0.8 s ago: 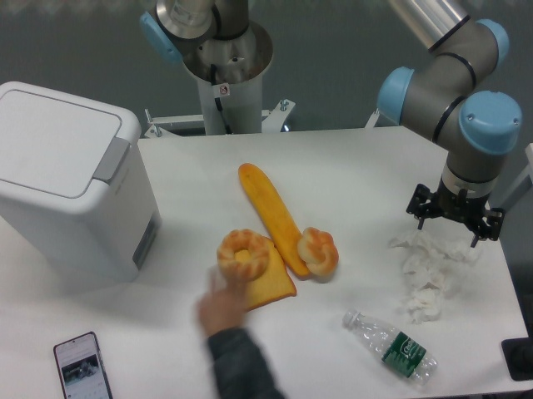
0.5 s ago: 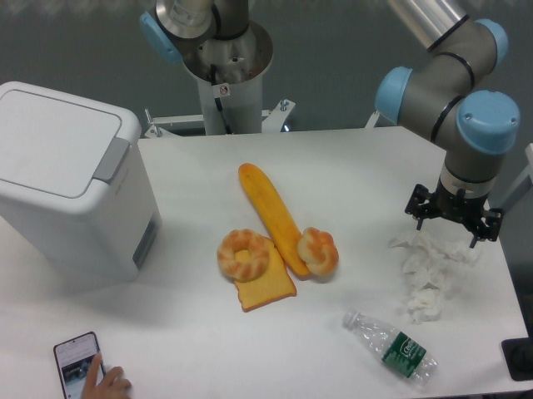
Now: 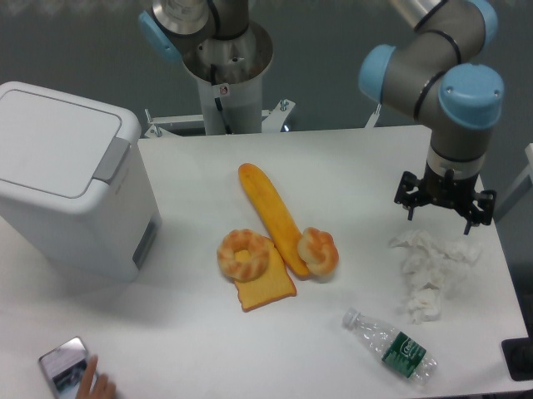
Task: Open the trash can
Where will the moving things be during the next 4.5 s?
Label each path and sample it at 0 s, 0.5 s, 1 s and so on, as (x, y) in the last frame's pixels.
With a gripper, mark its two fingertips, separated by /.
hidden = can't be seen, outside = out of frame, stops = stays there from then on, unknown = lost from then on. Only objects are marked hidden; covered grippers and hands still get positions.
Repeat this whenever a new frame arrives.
white trash can lid: (55, 143) (55, 143) (55, 143) (55, 143) (55, 143) (55, 143) (54, 142) (15, 112) (4, 105) (4, 105)
gripper: (465, 234)/(414, 220) (427, 219)/(377, 206) (336, 212)/(301, 205) (229, 189)/(221, 188) (156, 182)/(151, 181) (118, 172)/(113, 171) (117, 164)/(112, 162) (121, 165)/(116, 164) (180, 172)/(146, 165) (278, 185)/(222, 181)

